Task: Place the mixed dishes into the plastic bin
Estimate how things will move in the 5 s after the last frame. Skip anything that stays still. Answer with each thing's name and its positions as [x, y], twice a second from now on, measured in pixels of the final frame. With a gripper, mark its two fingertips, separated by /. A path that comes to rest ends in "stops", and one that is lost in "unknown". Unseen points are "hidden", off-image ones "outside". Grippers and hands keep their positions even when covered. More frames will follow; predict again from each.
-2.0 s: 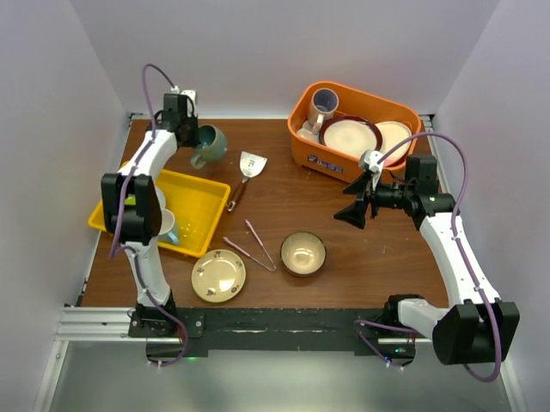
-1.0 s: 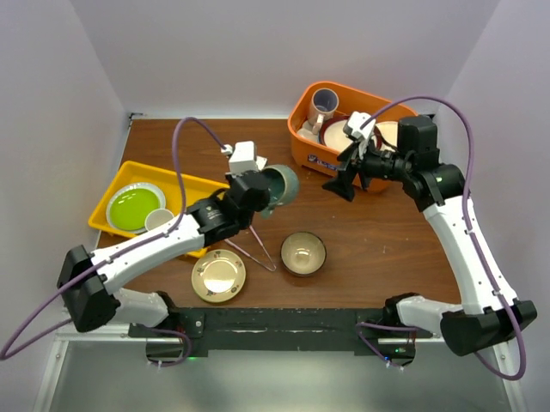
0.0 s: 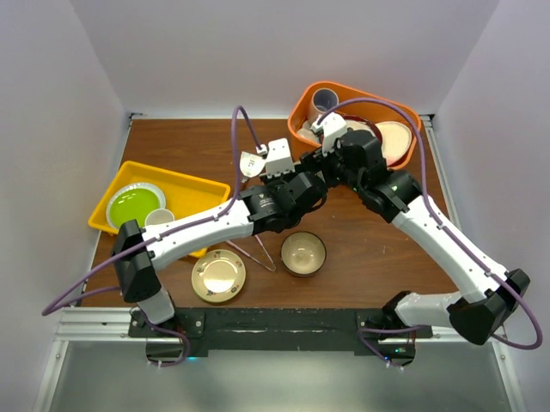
teal mug: hidden hidden hidden [310, 186] [314, 178] [324, 158] [347, 132] [368, 128] [378, 125] [388, 126] [392, 125]
robot's left gripper: [283, 180]/[285, 180] [288, 173]/[290, 172] [291, 169]/[293, 169] [285, 172]/[296, 168] [273, 164]/[293, 159] [260, 166]/[287, 174] [242, 193]/[270, 205] [237, 202]/[264, 214] stops
robot's right gripper: [306, 173]/[333, 157] [314, 162]/[333, 153] [318, 156]/[327, 152] [317, 169]/[322, 166] [323, 169]/[327, 167] [339, 147]/[343, 146] [364, 122]/[368, 121] [387, 117]/[391, 115] [393, 107]/[396, 105] [407, 109]/[410, 107] [407, 109]/[409, 106]

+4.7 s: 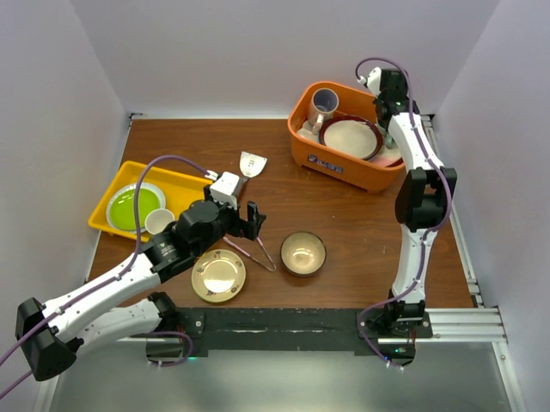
beige bowl with dark rim: [303, 253] [303, 253] [303, 253] [303, 253] [303, 253] [303, 253] [303, 253] [303, 253] [303, 255] [299, 248] [299, 236]
robot's left gripper: [237, 203]/[264, 215] [237, 204]/[264, 215] [237, 204]/[264, 216] [240, 207]/[266, 219] [249, 217]/[272, 230] [259, 230]/[281, 240] [268, 243]/[290, 252] [277, 245]/[291, 251] [282, 246]/[286, 247] [280, 243]/[281, 244] [276, 225]/[278, 226]
robot's right gripper: [408, 108]/[410, 106] [405, 108]/[413, 100] [403, 106]/[419, 93] [409, 95]/[428, 82] [376, 122]/[398, 108] [341, 172]/[356, 155] [332, 209]/[341, 187] [331, 216]/[338, 194] [331, 218]/[337, 195] [331, 218]/[338, 195] [324, 215]/[333, 194]

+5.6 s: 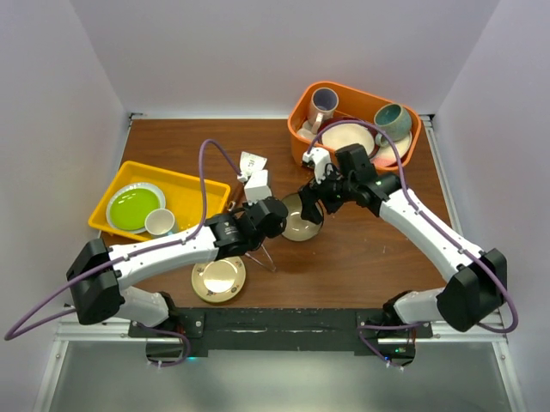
beige bowl with dark rim: [300, 217] [314, 190] [328, 162] [354, 142] [376, 140] [382, 145] stops
robot's left gripper: [276, 216]/[278, 215] [277, 211]/[279, 210] [254, 193]/[281, 193] [229, 205]/[259, 211] [228, 214]/[257, 222] [229, 220]/[257, 228] [226, 230]/[254, 235] [220, 244]/[249, 246] [214, 256]/[244, 259] [217, 259]/[244, 263] [196, 239]/[226, 239]
robot's right gripper: [303, 216]/[320, 198] [313, 199]/[313, 199] [330, 171]/[331, 171] [372, 128]/[373, 128] [398, 130]/[399, 130] [400, 139]/[401, 139] [401, 143]/[408, 140] [393, 141]/[410, 133] [383, 138]/[402, 126] [305, 225]/[308, 208] [255, 268]/[261, 258]

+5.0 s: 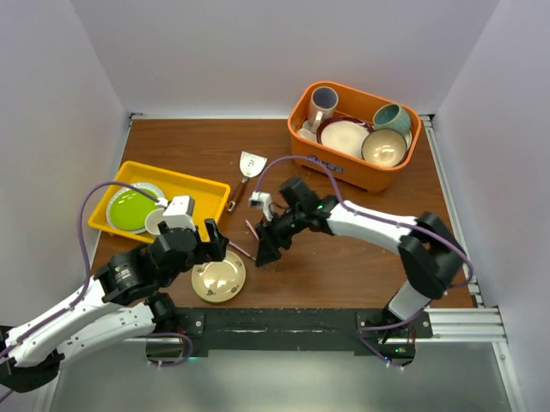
cream patterned plate: [218, 276] [218, 276] [219, 276] [226, 280] [230, 282] [237, 271] [253, 250] [270, 238] [279, 242] [284, 241] [285, 234]
robot's left gripper: [197, 240]/[227, 239] [189, 240]/[219, 238] [188, 241]/[217, 238] [188, 242]/[218, 240] [192, 242]/[222, 240] [197, 241]/[226, 240] [211, 239]/[238, 241] [238, 232]/[254, 236] [254, 234]/[263, 238] [266, 235]/[269, 237] [267, 231]/[267, 231]
robot's right gripper: [256, 264]/[262, 254] [239, 270]/[247, 263] [239, 266]/[245, 261] [242, 262]/[244, 261] [242, 258]/[243, 257] [249, 250]/[249, 249] [261, 227]/[262, 227] [282, 215]/[283, 214] [290, 218]/[290, 217] [295, 217]/[295, 216] [299, 212]/[299, 198]

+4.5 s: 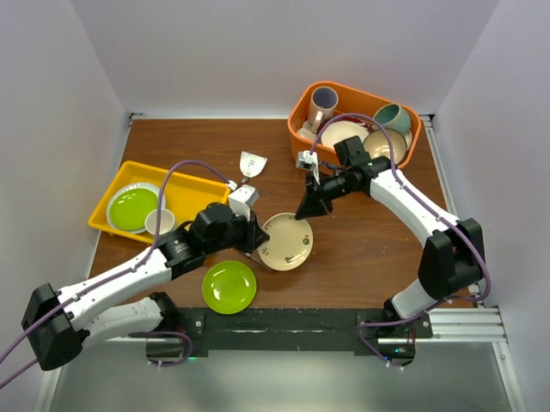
cream patterned plate: [284, 241] [285, 234] [286, 225] [287, 215] [286, 210] [293, 201] [314, 171] [326, 154] [337, 137] [346, 125] [347, 131]
robot's left gripper: [267, 236]/[268, 236] [266, 230]/[267, 230] [263, 222]/[264, 222] [271, 222]/[271, 221] [270, 220]/[270, 219] [256, 217]/[262, 207] [233, 210]/[249, 206] [213, 213]/[235, 215] [212, 218]/[234, 220] [212, 220]/[234, 222] [213, 223]/[235, 226]
robot's right gripper: [295, 217]/[295, 216] [301, 210]/[300, 193] [317, 226]/[309, 192] [302, 247]/[292, 225] [296, 229]/[296, 229] [302, 216]/[302, 215] [320, 185]/[320, 185] [328, 146]/[328, 146] [340, 132]/[340, 132] [340, 134]/[340, 133] [338, 143]/[342, 133]

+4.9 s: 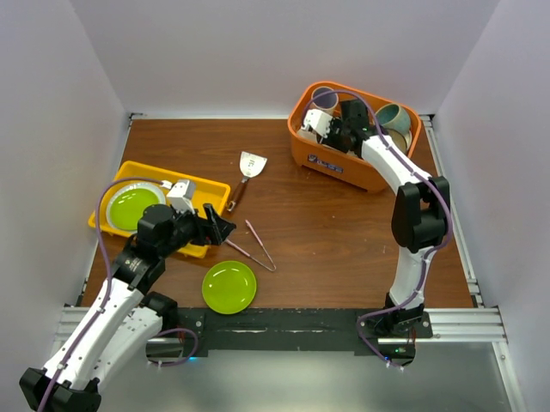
lime green plate: [229, 288] [229, 288] [229, 288] [229, 288] [229, 288] [229, 288] [229, 288] [229, 288] [226, 286] [237, 277] [254, 266]
robot's left gripper: [212, 222]/[234, 225] [213, 234]/[235, 236] [215, 246]/[236, 249] [226, 259]/[249, 266] [240, 268]/[267, 279] [248, 284]/[265, 294] [247, 287]/[259, 294] [246, 287]/[255, 292] [247, 289]/[251, 291] [249, 284]/[249, 284] [269, 272]/[269, 273]
robot's right gripper: [338, 142]/[341, 134] [339, 136]/[347, 122] [329, 150]/[338, 131] [318, 202]/[321, 182] [321, 224]/[323, 203] [322, 228]/[324, 206] [324, 227]/[327, 206] [325, 227]/[328, 205] stops

